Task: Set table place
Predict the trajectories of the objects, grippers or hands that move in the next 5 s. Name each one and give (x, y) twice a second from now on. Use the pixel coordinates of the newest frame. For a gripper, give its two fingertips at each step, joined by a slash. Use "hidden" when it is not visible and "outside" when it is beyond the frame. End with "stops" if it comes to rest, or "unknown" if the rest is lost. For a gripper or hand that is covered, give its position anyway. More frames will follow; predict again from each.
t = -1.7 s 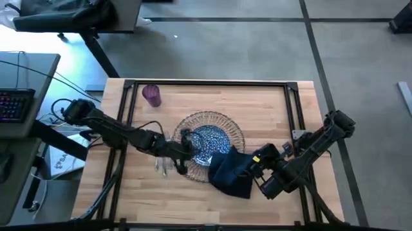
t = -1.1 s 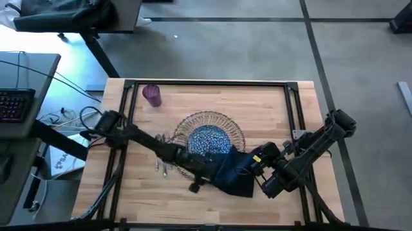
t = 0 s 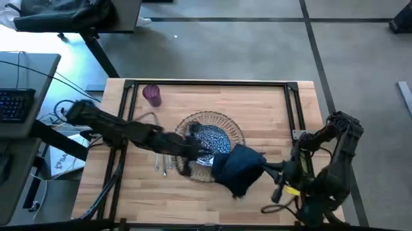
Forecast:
dark blue cloth napkin: (238, 169) (241, 162) (236, 153) (216, 143) stops
left gripper: (213, 151)/(209, 157) (209, 151)/(207, 159) (202, 150)/(201, 160) (191, 150)/(192, 163) (203, 159)/(205, 173) (216, 163)/(212, 175) (225, 167)/(217, 177) (223, 168)/(216, 177) (221, 170)/(215, 178) (222, 169)/(217, 176) (221, 167)/(216, 175)
right gripper: (261, 163)/(260, 166) (249, 145)/(248, 148) (239, 130)/(239, 132) (235, 124)/(236, 126) (230, 129)/(231, 131) (229, 131)/(230, 134) (228, 133)/(230, 136) (228, 135)/(229, 138) (228, 137)/(229, 140) stops

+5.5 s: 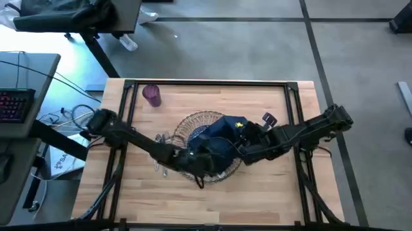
dark blue cloth napkin: (220, 142) (220, 142) (220, 142) (220, 142) (220, 142) (220, 142) (220, 143) (220, 143) (220, 143) (221, 150) (216, 168)
left gripper: (218, 164)/(215, 173) (219, 167)/(214, 176) (222, 169)/(218, 176) (223, 167)/(219, 173) (222, 168)/(219, 174) (221, 170)/(218, 174) (220, 170)/(218, 174) (220, 170)/(218, 173) (218, 166)/(217, 169) (206, 156)/(206, 158) (178, 149)/(178, 151)
right gripper: (229, 142)/(230, 145) (229, 146)/(230, 148) (229, 146)/(230, 148) (229, 146)/(230, 148) (228, 146)/(230, 148) (228, 146)/(229, 148) (228, 146)/(229, 148) (228, 146)/(229, 148) (229, 146)/(230, 149) (238, 156)/(238, 158) (252, 175)/(251, 178)

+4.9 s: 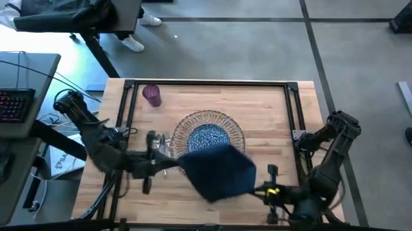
dark blue cloth napkin: (220, 171) (205, 155) (204, 152) (212, 166) (215, 153) (219, 152) (217, 152) (216, 155) (212, 164) stops
left gripper: (180, 161)/(180, 164) (174, 113)/(174, 115) (180, 119)/(180, 122) (176, 123)/(176, 126) (180, 112)/(180, 115) (182, 113)/(182, 115) (180, 110)/(180, 113) (179, 109)/(179, 111) (178, 108)/(178, 111) (180, 110)/(180, 113) (180, 114)/(180, 116)
right gripper: (252, 189)/(251, 192) (252, 134)/(251, 137) (248, 135)/(248, 138) (258, 129)/(257, 132) (250, 132)/(250, 134) (251, 139)/(252, 142) (248, 141)/(252, 149) (243, 162)/(246, 172) (253, 182)/(255, 186) (246, 152)/(251, 166) (252, 144)/(256, 153)

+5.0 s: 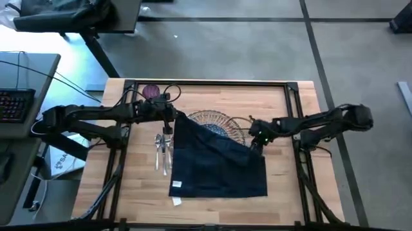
dark blue cloth napkin: (212, 164) (214, 162) (217, 159) (218, 158) (218, 158) (218, 154) (217, 144) (216, 134) (215, 133) (215, 138) (214, 144)
left gripper: (180, 114)/(180, 116) (181, 113)/(181, 115) (182, 112)/(182, 114) (183, 111)/(183, 114) (183, 111)/(183, 114) (182, 107)/(182, 110) (181, 97)/(181, 100) (179, 87)/(179, 90) (177, 92)/(177, 95) (176, 106)/(176, 109) (174, 121)/(174, 123)
right gripper: (252, 144)/(256, 153) (253, 142)/(258, 151) (254, 140)/(259, 149) (254, 140)/(259, 148) (254, 143)/(258, 148) (255, 140)/(256, 142) (254, 130)/(255, 133) (253, 120)/(254, 123) (252, 122)/(252, 124) (251, 131)/(251, 134) (250, 141)/(250, 143)

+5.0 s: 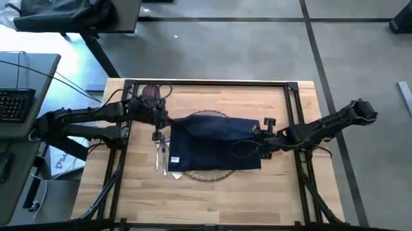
dark blue cloth napkin: (214, 144) (214, 145) (214, 147) (214, 148) (215, 150) (216, 152) (220, 154) (221, 153) (225, 148) stops
left gripper: (174, 121)/(174, 123) (174, 133)/(174, 135) (174, 145)/(174, 147) (174, 157)/(174, 159) (175, 163)/(175, 166) (175, 167)/(175, 171) (174, 162)/(172, 172) (180, 157)/(178, 167) (188, 160)/(186, 171) (191, 158)/(188, 169) (192, 153)/(187, 163)
right gripper: (250, 141)/(250, 143) (250, 148)/(251, 150) (251, 155)/(251, 158) (252, 162)/(252, 165) (250, 166)/(250, 169) (249, 168)/(249, 172) (251, 165)/(251, 175) (250, 159)/(250, 169) (253, 147)/(253, 158) (242, 148)/(243, 160) (232, 154)/(233, 165)

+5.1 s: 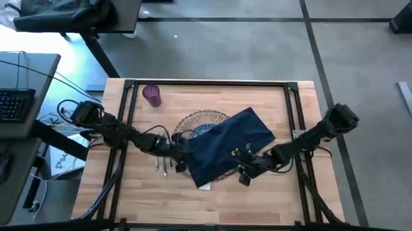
left gripper: (192, 151)/(187, 162) (184, 142)/(182, 154) (185, 143)/(181, 154) (186, 144)/(181, 154) (186, 144)/(181, 154) (186, 144)/(181, 154) (185, 143)/(180, 153) (187, 145)/(181, 155) (189, 149)/(184, 156) (192, 152)/(189, 157) (194, 155)/(192, 158)
right gripper: (230, 155)/(230, 166) (226, 158)/(227, 170) (226, 158)/(227, 170) (226, 158)/(227, 170) (226, 159)/(227, 171) (228, 161)/(228, 172) (229, 162)/(228, 174) (229, 162)/(229, 174) (224, 168)/(224, 179) (216, 176)/(215, 187) (211, 182)/(210, 192)

